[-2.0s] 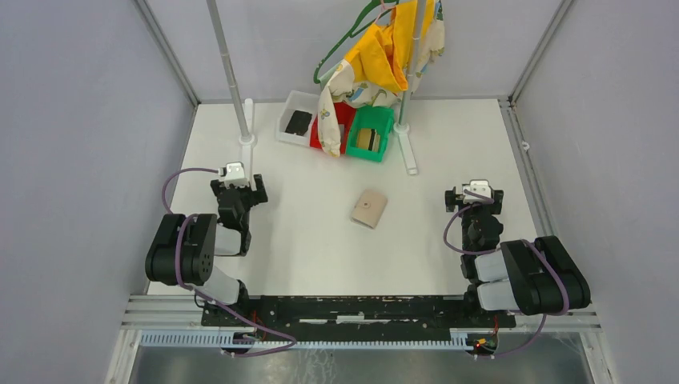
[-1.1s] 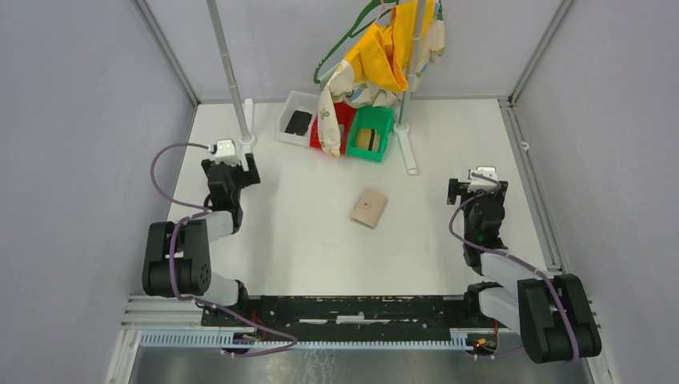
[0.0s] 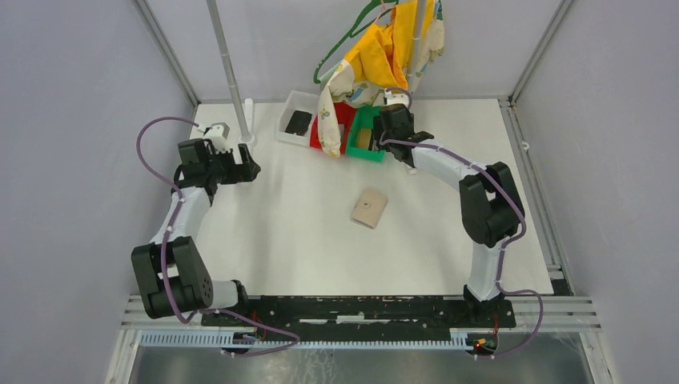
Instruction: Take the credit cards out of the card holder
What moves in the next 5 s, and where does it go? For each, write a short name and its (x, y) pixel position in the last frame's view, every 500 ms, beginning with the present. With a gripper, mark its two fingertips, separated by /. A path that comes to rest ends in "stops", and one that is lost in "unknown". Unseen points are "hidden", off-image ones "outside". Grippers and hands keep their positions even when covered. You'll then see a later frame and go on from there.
tan card holder: (369, 208) (369, 208) (369, 208) (370, 214) (371, 221) (371, 223) hidden hidden hidden hidden hidden
white bin with black cards: (298, 119) (298, 119) (300, 137) (303, 154) (305, 171) stops
red bin with silver cards: (332, 127) (332, 127) (337, 141) (341, 156) (345, 170) stops
green bin with gold cards: (370, 134) (370, 134) (375, 145) (381, 158) (387, 171) stops
yellow and patterned garment on green hanger: (377, 66) (377, 66) (373, 71) (373, 76) (372, 80) stops
robot's left gripper: (234, 170)/(259, 168) (238, 170)/(262, 170) (242, 173)/(265, 174) (247, 175)/(270, 178) stops
robot's right gripper: (382, 140)/(402, 139) (383, 143)/(396, 142) (391, 155)/(396, 154) (402, 177)/(407, 176) (391, 184)/(421, 182) (371, 215)/(401, 213) (352, 216)/(381, 213) (363, 226)/(390, 223) (372, 242)/(401, 231) (373, 246)/(402, 239) (371, 245)/(399, 241)

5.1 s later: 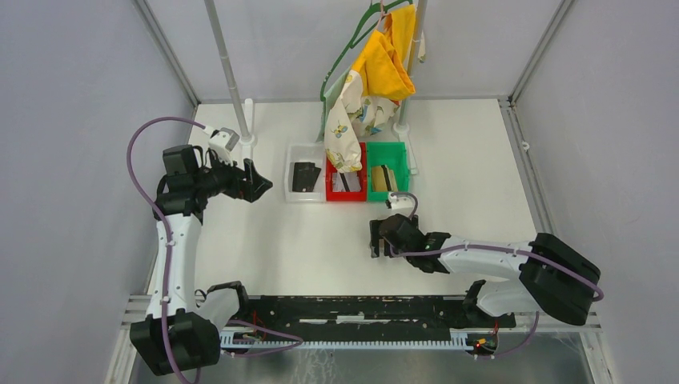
tan card holder: hidden hidden (354, 242) hidden hidden hidden hidden hidden (303, 237) (299, 241) (302, 232)
robot's left gripper: (248, 174)/(271, 183) (269, 180)/(288, 194) (302, 202)/(318, 210) (288, 200)/(305, 213) (256, 186)/(271, 192) (259, 183)/(272, 191) (263, 189)/(273, 199) (276, 215)/(282, 239) (289, 225)/(288, 257) (286, 242)/(285, 249) (293, 237)/(293, 244)
robot's right gripper: (372, 244)/(398, 240) (374, 251)/(394, 242) (348, 237)/(364, 221) (337, 247)/(357, 222) (325, 263)/(332, 232) (327, 264)/(328, 234) (329, 249)/(330, 238) (326, 235)/(326, 234) (308, 241)/(308, 239) (302, 248)/(301, 238) (311, 235)/(313, 205)

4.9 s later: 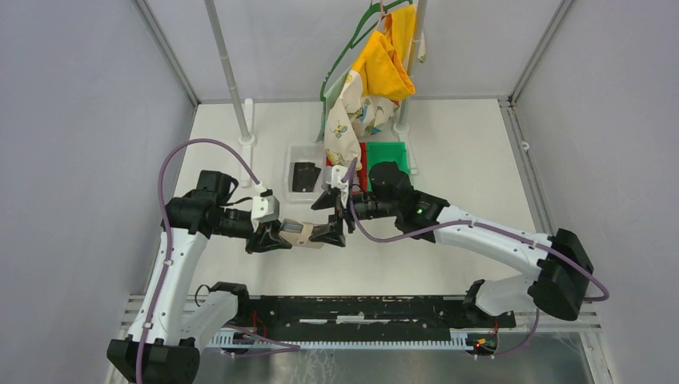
tan card holder: (302, 234) (303, 219) (301, 217) (299, 226) (300, 230) (303, 234) (306, 227) (308, 218) (314, 192) (309, 186) (303, 187)
robot's left gripper: (292, 237)/(292, 245) (295, 224)/(295, 231) (296, 223)/(296, 230) (296, 217)/(295, 237) (293, 224)/(292, 244) (293, 232)/(293, 239) (293, 226)/(293, 233) (295, 203)/(296, 237) (292, 176)/(300, 201) (283, 172)/(297, 186) (291, 169)/(297, 176)
robot's right gripper: (310, 237)/(312, 208) (310, 243)/(311, 204) (302, 235)/(303, 204) (303, 230)/(303, 218) (302, 236)/(301, 225) (303, 242)/(301, 212) (311, 245)/(308, 216) (314, 233)/(313, 224) (312, 214)/(313, 204) (305, 200)/(306, 192) (297, 203)/(296, 196)

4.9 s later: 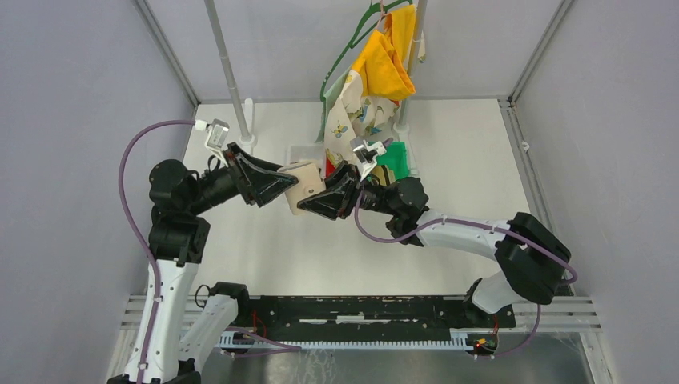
tan card holder: (303, 187) (300, 187) (298, 188) (295, 188) stops
robot's right gripper: (298, 203)/(297, 196) (293, 204)/(292, 195) (321, 188)/(343, 162) (305, 194)/(323, 177) (294, 197)/(309, 180) (291, 190)/(301, 179) (295, 181)/(299, 178) (301, 179)/(301, 179) (315, 177)/(324, 171) (289, 193)/(311, 175) (289, 187)/(304, 175)

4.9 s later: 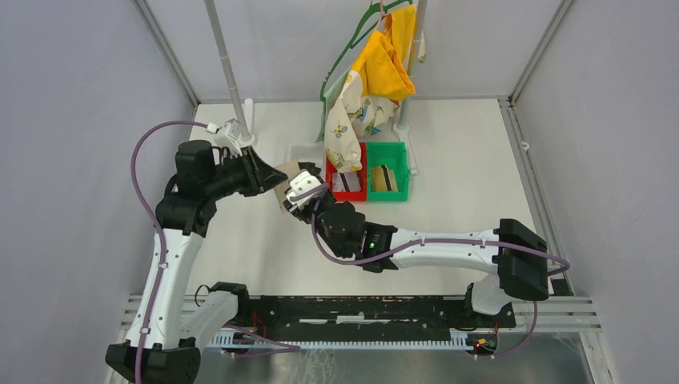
tan card holder: (291, 186) (291, 182) (292, 179) (296, 182) (303, 188) (306, 182) (305, 178) (303, 182) (304, 186) (316, 185) (313, 209)
robot's left gripper: (281, 176)/(286, 175) (279, 175)/(284, 174) (280, 172)/(285, 171) (283, 175)/(288, 175) (292, 181)/(296, 183) (295, 169)/(297, 172) (295, 166)/(296, 170) (293, 171)/(295, 175) (293, 176)/(294, 180) (290, 175)/(296, 192) (289, 198)/(296, 222)
robot's right gripper: (289, 187)/(304, 176) (292, 179)/(298, 175) (297, 169)/(297, 169) (315, 156)/(321, 153) (327, 177)/(345, 159) (332, 203)/(341, 182) (317, 194)/(324, 173) (311, 184)/(312, 166) (323, 167)/(322, 162) (309, 167)/(309, 167) (299, 177)/(299, 177)

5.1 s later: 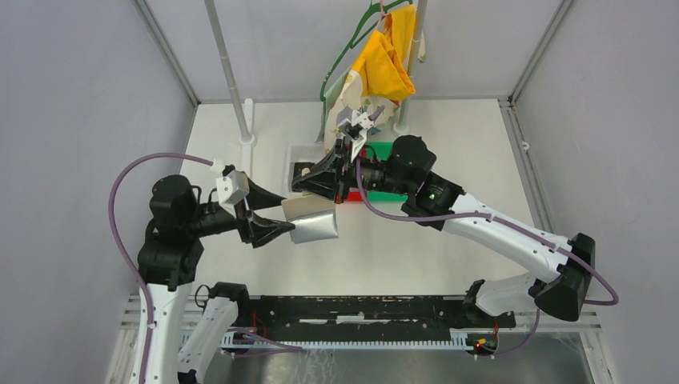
tan card holder: (311, 219) (307, 226) (306, 225) (306, 227) (299, 218) (301, 212) (305, 199) stops
robot's left gripper: (289, 200)/(295, 222) (296, 207)/(296, 207) (295, 209)/(295, 209) (292, 216)/(292, 216) (292, 203)/(295, 231) (293, 201)/(293, 201) (296, 187)/(296, 187) stops
robot's right gripper: (293, 181)/(293, 181) (281, 194)/(281, 193) (307, 207)/(312, 170) (311, 222)/(309, 197) (305, 212)/(305, 212) (307, 217)/(306, 214) (324, 237)/(317, 205) (333, 236)/(329, 199) (331, 226)/(329, 190) (331, 224)/(328, 189) (327, 219)/(324, 185)

